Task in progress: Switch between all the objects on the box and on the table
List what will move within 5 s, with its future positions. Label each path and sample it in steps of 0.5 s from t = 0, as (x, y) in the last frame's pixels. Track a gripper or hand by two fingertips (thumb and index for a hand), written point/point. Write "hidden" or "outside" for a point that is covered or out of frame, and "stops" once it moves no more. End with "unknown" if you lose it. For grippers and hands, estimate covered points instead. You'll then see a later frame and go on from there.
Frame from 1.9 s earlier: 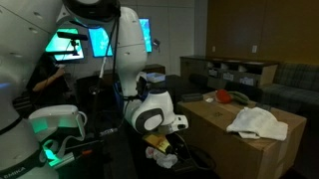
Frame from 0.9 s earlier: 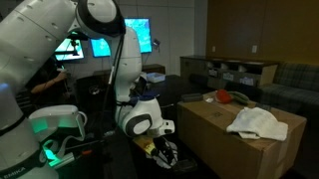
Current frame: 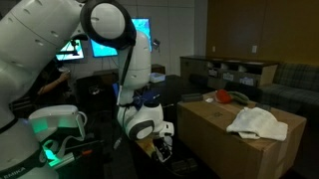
dark rectangular block: (184, 166) (184, 166) (184, 166) (184, 166) (184, 166) (184, 166) (184, 165) (183, 159) (183, 143) (183, 128) (184, 113)
human hand: (66, 72)/(70, 75) (64, 68)/(68, 71) (65, 72)/(69, 74) (67, 76)/(71, 78) (68, 80)/(72, 82) (68, 80)/(72, 83) (66, 74)/(70, 76) (62, 67)/(66, 70) (64, 59)/(68, 61) (65, 51)/(69, 53) (69, 44)/(73, 46)
gripper: (164, 157)/(153, 148) (166, 151)/(155, 141) (178, 155)/(166, 146) (187, 163)/(174, 153) (192, 174)/(180, 162) outside/(183, 168) (195, 177)/(188, 171) (189, 172)/(187, 170) (184, 162)/(182, 160) (186, 138)/(184, 137) (191, 117)/(189, 116)

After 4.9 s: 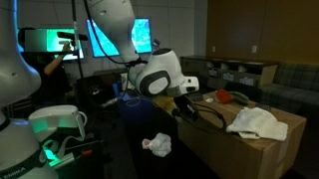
dark rectangular block: (182, 114) (195, 107) (209, 109) (221, 111) (226, 112) stops
human hand: (67, 44)/(71, 46) (78, 47)/(81, 49) (82, 49)/(86, 51) (84, 48)/(88, 50) (82, 43)/(86, 44) (85, 44)/(89, 46) (91, 45)/(96, 47) (94, 47)/(98, 49) (97, 51)/(101, 53) (96, 52)/(100, 54) (95, 54)/(99, 56)
gripper: (190, 120)/(188, 118) (205, 109)/(202, 108) (222, 111)/(219, 110) (226, 115)/(223, 114) (237, 112)/(223, 109) (246, 104)/(225, 102) (244, 96)/(224, 95) (238, 93)/(221, 92) (239, 93)/(223, 90) (241, 95)/(225, 92) (236, 94)/(221, 90)

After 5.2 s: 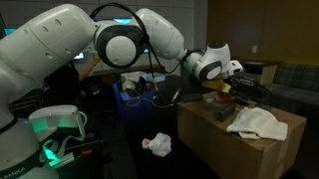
red plush vegetable with green leaves: (231, 97) (231, 97) (233, 97) (236, 97) (238, 98) (240, 97) (227, 117) (208, 146) (196, 160) (193, 161) (192, 163)
human hand: (95, 55)/(100, 57) (97, 58)/(100, 59) (95, 59)/(99, 60) outside outside (44, 32)/(48, 31) (48, 41)/(52, 40) (54, 53)/(58, 55) (59, 61)/(63, 64) (62, 65)/(66, 67) (64, 67)/(68, 70)
gripper: (233, 96)/(218, 92) (233, 103)/(218, 98) (237, 102)/(227, 100) (235, 100)/(232, 100) (233, 100)/(229, 99) (235, 96)/(231, 95) (231, 105)/(225, 103) (202, 147)/(195, 144) (181, 158)/(176, 156) (176, 155)/(172, 154) (187, 160)/(179, 157)

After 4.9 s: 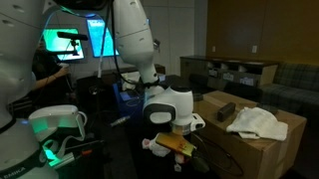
red plush vegetable with green leaves: (191, 162) (197, 169) stops
white plush chicken: (159, 145) (159, 145) (159, 145) (159, 145) (159, 145) (160, 145) (160, 146) (161, 145) (162, 145) (162, 137) (164, 121)
human hand: (64, 67)/(68, 70) (64, 67)/(68, 69) (65, 66)/(69, 69) (67, 67)/(71, 70) (69, 70)/(73, 72) (70, 72)/(74, 75) (71, 75)/(75, 77) (70, 71)/(74, 74) (70, 68)/(74, 70) (67, 61)/(71, 63) (65, 51)/(69, 54)
gripper: (185, 160)/(179, 157) (197, 163)/(180, 156) (186, 154)/(170, 148) (162, 141)/(149, 137) (156, 141)/(145, 135) (162, 147)/(152, 141) (164, 149)/(155, 143) (165, 151)/(157, 145) (164, 150)/(160, 148) (161, 139)/(160, 138) (162, 123)/(161, 122)

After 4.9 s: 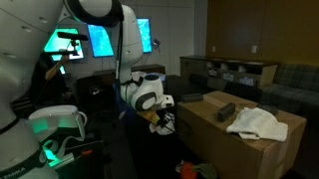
white plush chicken: (163, 125) (165, 110) (181, 99) (198, 91) (211, 94) (213, 101) stops
human hand: (65, 54)/(69, 56) (64, 44)/(68, 46) (74, 43)/(78, 45) (83, 45)/(87, 47) (86, 47)/(90, 49) (84, 45)/(88, 47) (80, 43)/(84, 45) (81, 45)/(85, 47) (82, 49)/(86, 51) (84, 52)/(88, 54) (85, 53)/(89, 55)
gripper: (162, 127)/(161, 126) (164, 112)/(162, 112) (176, 99)/(175, 98) (198, 92)/(196, 91) (211, 95)/(209, 95) (217, 99)/(209, 98) (223, 92)/(207, 91) (209, 86)/(195, 85) (196, 89)/(185, 87) (193, 95)/(183, 92) (193, 100)/(183, 96)

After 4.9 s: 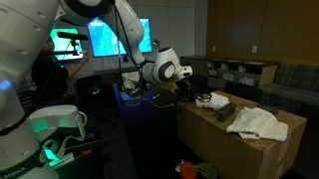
dark rectangular block: (192, 97) (192, 98) (192, 98) (184, 95) (171, 96) (156, 115) (155, 133) (160, 143) (164, 149) (168, 154) (168, 154)
human hand: (85, 53)/(89, 55) (84, 53)/(88, 55) (82, 50)/(86, 52) (72, 46)/(76, 48) (65, 49)/(69, 52) (67, 64)/(71, 66) (70, 72)/(74, 74) (68, 69)/(72, 72) (62, 62)/(66, 64) (58, 57)/(62, 59) outside
gripper: (193, 100)/(183, 96) (194, 101)/(184, 97) (194, 101)/(188, 99) (189, 98)/(182, 97) (175, 96)/(167, 96) (158, 119)/(149, 117) (158, 138)/(149, 137) (165, 145)/(157, 144) (174, 150)/(162, 149) (173, 151)/(158, 150) (170, 148)/(153, 145)

